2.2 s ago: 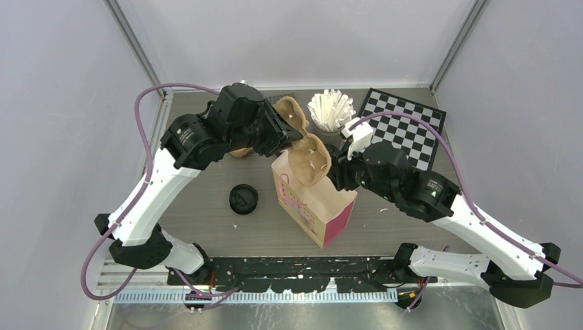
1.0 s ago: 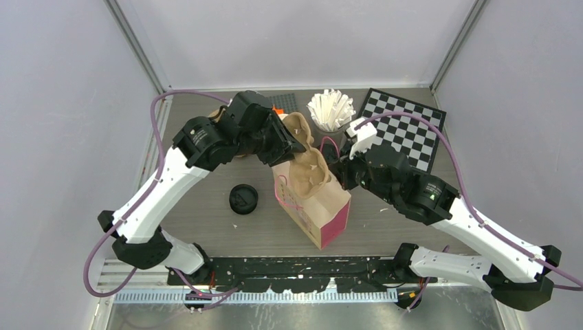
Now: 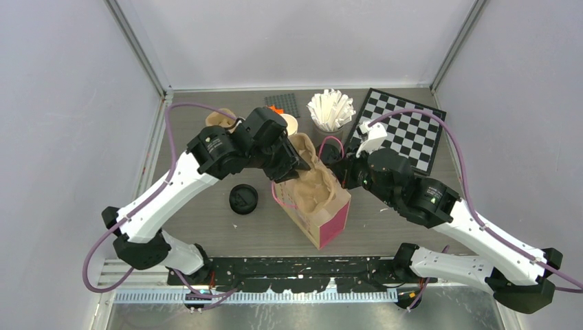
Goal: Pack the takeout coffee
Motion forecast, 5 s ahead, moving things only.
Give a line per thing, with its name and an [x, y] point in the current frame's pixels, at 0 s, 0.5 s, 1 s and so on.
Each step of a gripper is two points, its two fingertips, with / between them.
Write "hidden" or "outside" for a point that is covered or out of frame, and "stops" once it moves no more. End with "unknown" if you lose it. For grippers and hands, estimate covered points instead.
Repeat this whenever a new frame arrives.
brown pulp cup carrier: [309, 175] [313, 178] [315, 180] [311, 184] [311, 186] [308, 190] [313, 193] [310, 196] [306, 199] [304, 201] [302, 204]
robot's left gripper: [300, 174]/[308, 168] [304, 176]/[312, 170] [303, 180]/[311, 174] [301, 177]/[310, 171] [300, 181]/[308, 176] [297, 185]/[305, 180] [304, 186]/[313, 182] [296, 189]/[305, 185] [298, 192]/[307, 189] stops
robot's right gripper: [331, 165]/[332, 165] [331, 166]/[331, 166] [331, 167]/[331, 167] [329, 175]/[330, 175] [335, 174]/[335, 174] [334, 174]/[334, 174] [333, 174]/[333, 174] [333, 175]/[333, 175] stops

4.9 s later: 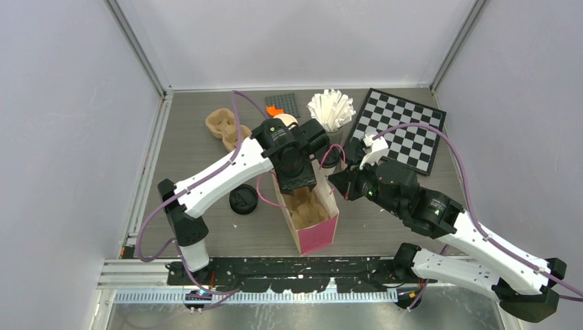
robot's left gripper: [294, 194]/[309, 190] [303, 176]/[318, 172] [281, 150]/[296, 147] [262, 142]/[279, 143] [267, 152]/[284, 158] [270, 157]/[273, 158] [274, 161]/[275, 160] [262, 171]/[273, 168] [267, 171]/[271, 171] [271, 168]/[272, 167] [257, 171]/[282, 166]
robot's right gripper: [330, 177]/[330, 177] [328, 179]/[328, 179] [320, 177]/[335, 174] [316, 185]/[339, 177] [320, 183]/[342, 173] [313, 179]/[336, 170] [323, 173]/[348, 168] [337, 176]/[353, 175] [336, 181]/[340, 181] [344, 176]/[345, 176] [334, 161]/[362, 161]

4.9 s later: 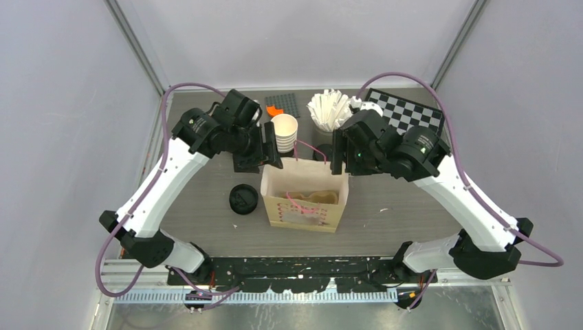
white coffee cup with black lid: hidden [354, 160] [354, 160] [354, 160] [354, 160] [354, 160] [354, 160] [354, 160] [354, 160] [357, 164] [361, 175]
robot's left gripper: [260, 171]/[282, 166] [243, 173]/[274, 168] [234, 175]/[265, 169] [235, 176]/[266, 171] stops
robot's right gripper: [333, 166]/[358, 165] [357, 123]/[385, 128] [350, 150]/[374, 147] [346, 145]/[368, 137] [346, 152]/[366, 142] [345, 153]/[366, 143] [344, 155]/[363, 144] [343, 158]/[362, 146] [344, 157]/[361, 146] [346, 159]/[365, 150] [353, 169]/[373, 161]

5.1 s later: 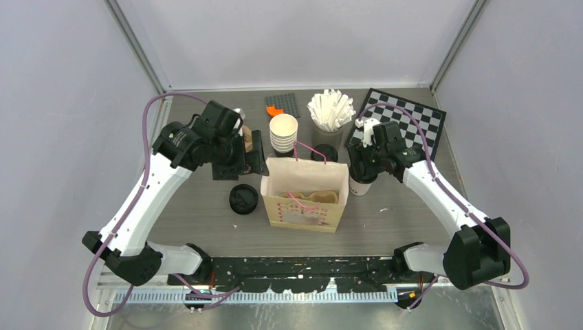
white coffee cup with black lid: [362, 179] [368, 167] [370, 159] [353, 166] [336, 172] [321, 177] [309, 180] [305, 188] hidden hidden hidden
robot's left gripper: [239, 177]/[268, 172] [240, 176]/[268, 171] [243, 174]/[270, 169] [250, 170]/[275, 163] [254, 170]/[276, 164] [255, 170]/[275, 166] [267, 169]/[268, 168] [279, 166]/[279, 166] [282, 165]/[283, 165] [265, 168]/[279, 168] [259, 173]/[276, 172]
robot's right gripper: [353, 172]/[374, 164] [359, 163]/[381, 156] [367, 146]/[392, 136] [344, 149]/[369, 132] [339, 158]/[361, 139] [316, 171]/[334, 151] [306, 184]/[319, 159] [304, 200]/[312, 172] [301, 198]/[309, 170] [304, 205]/[313, 179] [305, 204]/[315, 178]

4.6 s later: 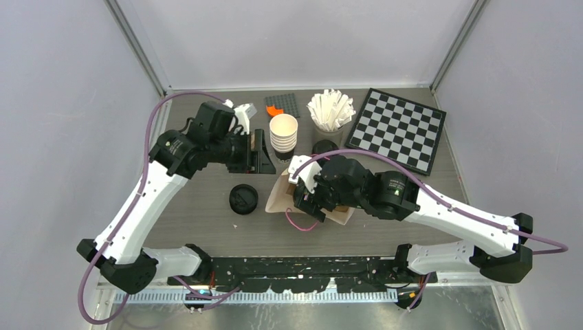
robot's left gripper: [259, 170]/[275, 170] [262, 175]/[279, 175] [270, 180]/[285, 180] [281, 184]/[281, 184] [279, 184]/[281, 185] [279, 187]/[282, 188] stops
robot's right gripper: [303, 205]/[313, 179] [306, 203]/[317, 177] [309, 203]/[319, 176] [319, 204]/[327, 176] [325, 205]/[328, 178] [320, 207]/[322, 181] [319, 200]/[322, 173] [327, 201]/[328, 175] [330, 202]/[331, 176] [329, 199]/[331, 175] [322, 196]/[324, 170]

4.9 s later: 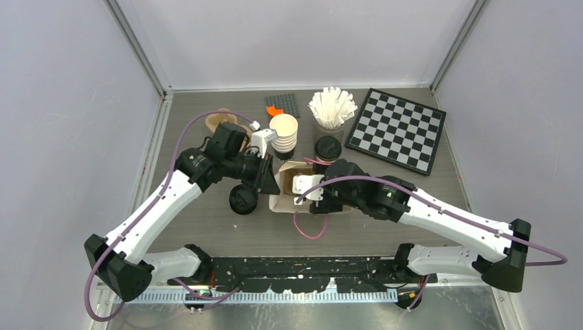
robot's left gripper: [278, 190]/[280, 191] [277, 190]/[280, 192] [276, 191]/[280, 193] [263, 192]/[276, 196] [267, 197]/[272, 198] [270, 198]/[271, 198] [272, 199]/[273, 199] [272, 200]/[273, 200] [271, 201]/[272, 201] [269, 204]/[271, 205] [264, 203]/[274, 206]
robot's right gripper: [324, 195]/[326, 169] [314, 202]/[314, 177] [314, 203]/[314, 179] [313, 202]/[314, 178] [313, 204]/[314, 179] [311, 206]/[312, 180] [308, 202]/[308, 177] [309, 201]/[309, 177] [320, 201]/[319, 176] [323, 200]/[322, 175] [325, 203]/[324, 179]

